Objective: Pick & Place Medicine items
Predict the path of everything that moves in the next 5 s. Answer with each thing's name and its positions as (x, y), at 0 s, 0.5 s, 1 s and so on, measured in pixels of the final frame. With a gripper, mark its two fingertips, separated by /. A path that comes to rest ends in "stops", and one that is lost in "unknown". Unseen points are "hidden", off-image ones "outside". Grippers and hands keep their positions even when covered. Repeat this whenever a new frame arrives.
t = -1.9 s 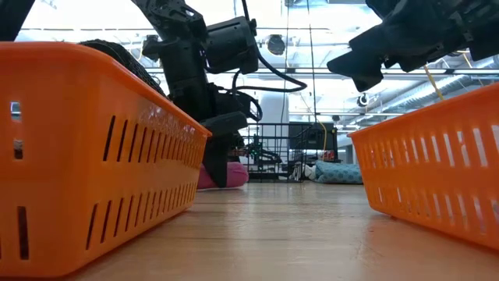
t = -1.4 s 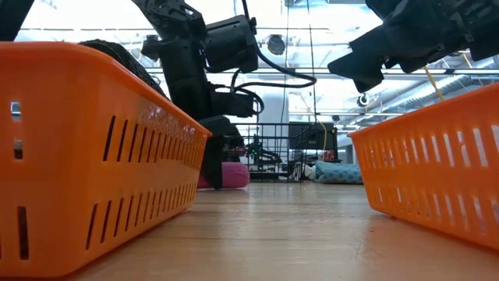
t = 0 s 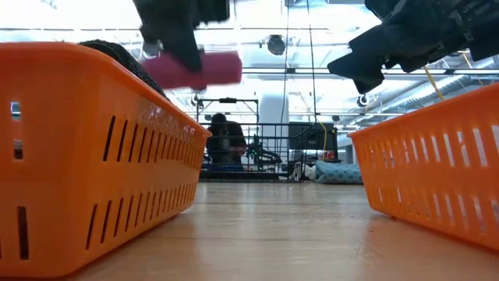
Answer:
pink bandage roll: (189, 70) (113, 16) (95, 13) (92, 14) (81, 35) (51, 90) (38, 113) (41, 128) (49, 136) stops
orange plastic basket: (82, 156) (82, 156) (82, 156) (82, 156) (82, 156) (82, 156) (82, 157) (87, 156) (92, 158) stops
black bandage roll: (121, 82) (121, 82) (121, 82) (121, 82) (121, 82) (121, 82) (113, 82) (130, 85) (142, 110) (144, 116) (144, 116)
robot's left gripper: (202, 91)/(196, 69) (149, 28)/(87, 10) (145, 30)/(68, 3) (83, 31)/outside (103, 67)/(138, 21) (71, 145)/(118, 110) (77, 148)/(122, 115) (81, 158)/(139, 121) (114, 114)/(165, 69) (82, 122)/(128, 98) outside
robot's right gripper: (344, 42)/(328, 61) (340, 40)/(326, 59) (339, 35)/(324, 55) (341, 39)/(326, 60) (323, 34)/(316, 55) (328, 40)/(320, 61) (338, 31)/(327, 55) (338, 32)/(327, 55) (339, 37)/(328, 59) (339, 37)/(328, 59) (340, 42)/(330, 64)

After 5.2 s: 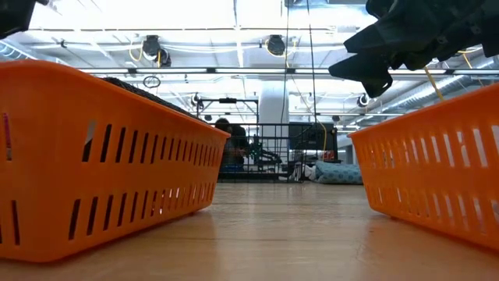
pink bandage roll: (51, 137) (64, 137) (90, 139) stops
orange plastic basket: (93, 158) (97, 159) (109, 162) stops
black bandage roll: (144, 116) (148, 133) (152, 147) stops
blue patterned ice bag: (343, 173) (343, 173) (343, 173) (343, 173) (343, 173) (343, 173) (343, 172) (343, 171) (342, 161) (340, 145) (342, 152)
robot's left gripper: outside outside outside (166, 50)/(180, 28) (158, 44)/(158, 20) (137, 66)/(138, 49) (138, 71)/(142, 57) (138, 74)/(142, 61) (138, 79)/(144, 66) stops
robot's right gripper: (341, 42)/(330, 64) (341, 43)/(330, 65) (344, 54)/(334, 75) (320, 47)/(313, 59) (301, 61)/(304, 67) (332, 104)/(342, 102) (352, 160)/(355, 158) (385, 201)/(385, 197) (372, 192)/(372, 192) (350, 131)/(350, 131) (356, 123)/(356, 123)

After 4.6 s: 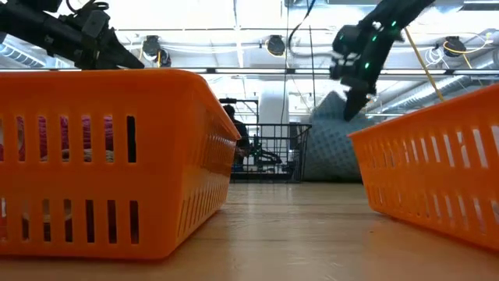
blue patterned ice bag: (340, 142) (343, 155) (341, 162) (339, 168) (337, 171) stops
robot's right gripper: (348, 118)/(348, 118) (357, 137)/(357, 137) (337, 167)/(339, 166) (321, 141)/(330, 140) (329, 181)/(337, 176) (320, 135)/(331, 135) (314, 170)/(324, 166) (307, 152)/(318, 150) (340, 161)/(350, 156) (345, 167)/(355, 161) (327, 165)/(338, 159)

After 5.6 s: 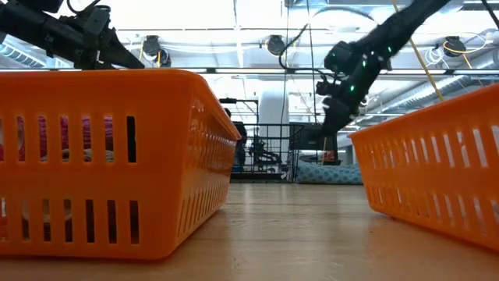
blue patterned ice bag: (334, 173) (334, 173) (332, 173) (324, 170) (323, 168) (325, 159) (320, 138) (307, 121) (296, 104) (279, 90) (270, 122)
black wire basket: (242, 153) (242, 153) (239, 153) (228, 153) (225, 153) (224, 153) (224, 153) (224, 153) (222, 153) (224, 153) (234, 153)
robot's left gripper: (139, 83)/(146, 69) (140, 83)/(146, 70) (139, 83)/(146, 69) (140, 86)/(147, 72) (143, 91)/(151, 78) (145, 88)/(152, 74) (148, 83)/(154, 69) (147, 85)/(153, 70) (149, 92)/(156, 78) (157, 103)/(165, 90) (157, 103)/(165, 90)
robot's right gripper: (322, 134)/(329, 133) (351, 165)/(346, 158) (341, 169)/(339, 162) (355, 205)/(353, 200) (360, 204)/(360, 203) (357, 175)/(357, 175) (330, 111)/(330, 111) (306, 87)/(306, 87) (299, 71)/(299, 71) (267, 43)/(267, 43) (234, 96)/(234, 95)

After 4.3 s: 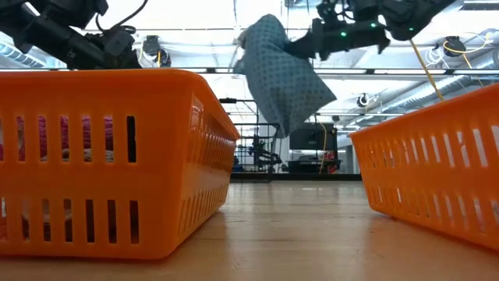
blue patterned ice bag: (282, 76) (274, 109) (265, 142) (265, 151) (265, 151) (265, 151) (260, 157) stops
black wire basket: (219, 153) (230, 153) (241, 153) (250, 153) (250, 153) (250, 153) (246, 153) stops
robot's right gripper: (287, 44)/(287, 44) (239, 74)/(239, 74) (239, 114)/(239, 114) (243, 123)/(243, 123) (244, 97)/(248, 94) (259, 99)/(261, 97) (258, 157)/(259, 155) (247, 127)/(250, 126) (232, 81)/(231, 86) (237, 112)/(237, 114) (239, 132)/(240, 132)

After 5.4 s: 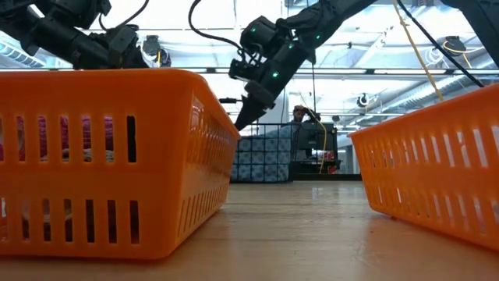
robot's left gripper: (159, 100)/(167, 86) (139, 66)/(143, 52) (111, 42)/(112, 28) (124, 67)/(122, 50) (126, 69)/(123, 51) (132, 84)/(129, 67) (133, 90)/(130, 74) stops
robot's right gripper: (237, 127)/(237, 127) (266, 63)/(267, 64) (340, 44)/(340, 46) (358, 49)/(359, 52) (373, 57)/(373, 60) (371, 78)/(372, 80) (372, 95)/(373, 97) (377, 123)/(378, 124) stops

